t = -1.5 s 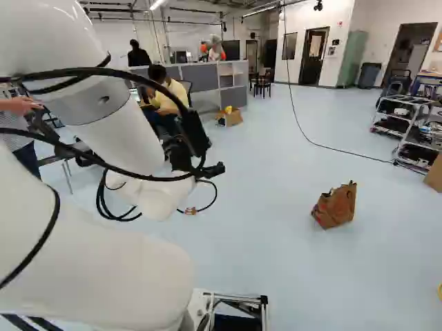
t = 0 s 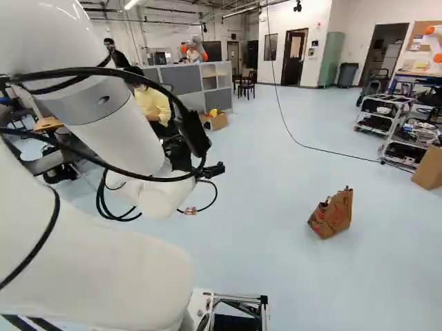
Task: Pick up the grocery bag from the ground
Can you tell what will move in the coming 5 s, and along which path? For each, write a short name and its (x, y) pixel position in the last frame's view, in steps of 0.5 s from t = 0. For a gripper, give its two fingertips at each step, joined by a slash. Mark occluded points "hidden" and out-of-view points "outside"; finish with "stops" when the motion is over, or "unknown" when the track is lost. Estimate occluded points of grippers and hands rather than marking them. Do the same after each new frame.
brown paper grocery bag: (332, 214) (315, 213) (298, 211) (281, 212) (264, 214) (249, 219) (233, 225) (229, 230) (225, 236) stops
black two-finger gripper: (164, 142)/(209, 143) (164, 142)/(209, 143) (164, 142)/(209, 143) (164, 142)/(209, 143) (164, 142)/(209, 143) (164, 142)/(209, 143) (164, 142)/(209, 143) (169, 137)/(212, 137) (173, 131)/(215, 130) (180, 133)/(219, 131) (185, 144)/(222, 142)

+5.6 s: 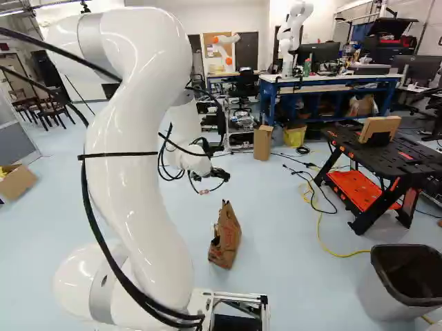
black two-finger gripper: (192, 177)/(227, 179) (197, 186)/(228, 188) (199, 195)/(228, 197) (201, 200)/(228, 204) (202, 205)/(228, 208) (204, 208)/(229, 211) (205, 210)/(229, 213) (206, 214)/(229, 217) (207, 218)/(229, 221) (207, 221)/(229, 225) (212, 225)/(224, 227)

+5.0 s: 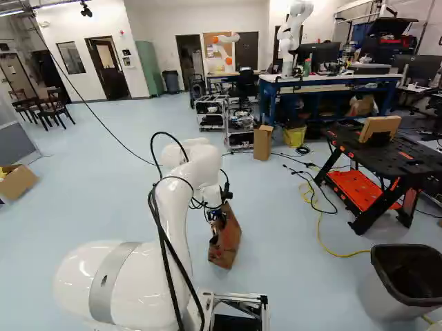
brown paper grocery bag: (225, 236) (223, 237) (221, 233) (220, 230) (219, 228) (217, 226) (216, 226) (217, 225) (214, 226) (213, 226) (211, 227)
black two-finger gripper: (212, 225)/(224, 227) (217, 226)/(220, 226) (216, 222)/(219, 223) (216, 219)/(219, 219) (216, 216)/(219, 217) (215, 214)/(217, 215) (213, 213)/(216, 214) (213, 212)/(215, 212) (210, 212)/(213, 213) (209, 213)/(212, 213) (207, 214)/(210, 215)

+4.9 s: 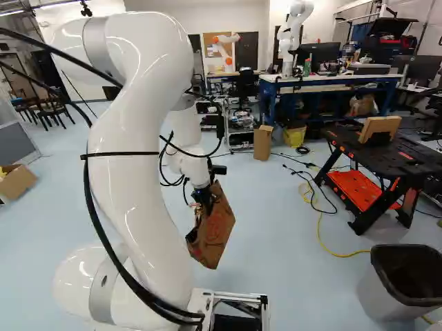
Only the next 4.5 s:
brown paper grocery bag: (211, 227) (210, 227) (210, 225) (211, 217) (212, 206) (211, 194) (209, 182) (208, 174) (208, 170) (208, 170)
black two-finger gripper: (207, 214)/(210, 214) (205, 215)/(208, 216) (205, 213)/(208, 214) (206, 206)/(209, 207) (206, 194)/(208, 194) (202, 177)/(205, 177) (198, 159)/(201, 159) (193, 148)/(196, 148) (190, 145)/(194, 145) (190, 144)/(193, 144)

